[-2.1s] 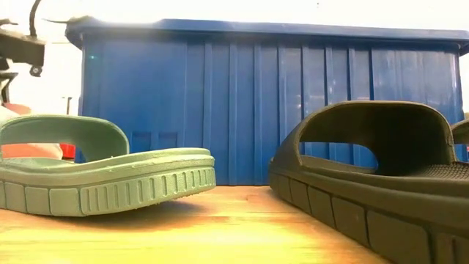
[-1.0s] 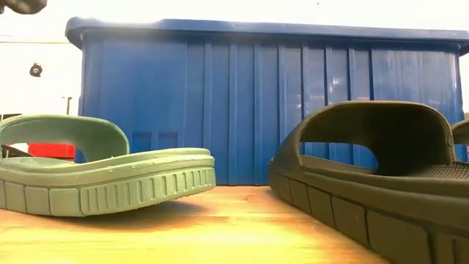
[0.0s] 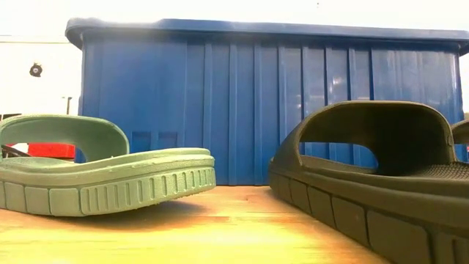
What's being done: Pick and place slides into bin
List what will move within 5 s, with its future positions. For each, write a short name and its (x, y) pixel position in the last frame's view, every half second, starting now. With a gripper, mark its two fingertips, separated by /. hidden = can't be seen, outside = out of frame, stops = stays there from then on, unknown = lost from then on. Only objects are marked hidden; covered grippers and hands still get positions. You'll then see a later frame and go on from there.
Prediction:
left gripper: outside outside outside outside (214, 18)/(242, 21) (211, 37)/(233, 39) (208, 56)/(224, 57) (211, 74)/(224, 74) (223, 92)/(239, 92) (228, 102)/(244, 102) (230, 114)/(250, 114)

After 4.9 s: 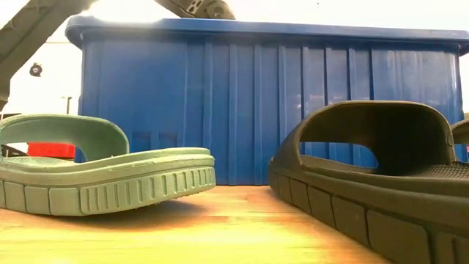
left gripper: (231, 114)/(249, 114) (227, 114)/(253, 114) (224, 110)/(256, 110) (222, 105)/(255, 105) outside outside outside outside outside outside outside

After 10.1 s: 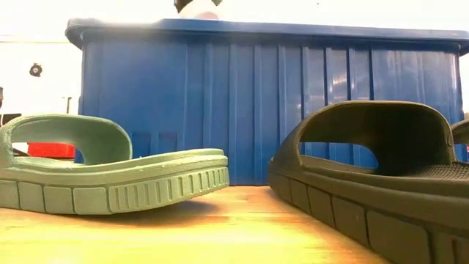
left gripper: (180, 12)/(215, 4) (173, 56)/(191, 56) (165, 77)/(183, 77) (168, 87)/(191, 87) (171, 97)/(198, 97) (174, 106)/(205, 106) (171, 85)/(203, 85) (168, 63)/(200, 63) outside outside outside

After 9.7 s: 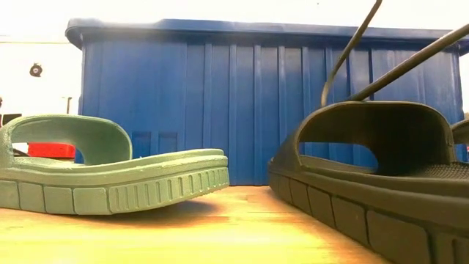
green slide sandal: hidden hidden (447, 7) hidden hidden (299, 9) (331, 21) hidden hidden hidden hidden
right gripper: outside outside outside outside outside outside (309, 31)/(324, 30) (310, 59)/(325, 59) (307, 77)/(323, 77) (305, 95)/(322, 95) (302, 108)/(322, 108)

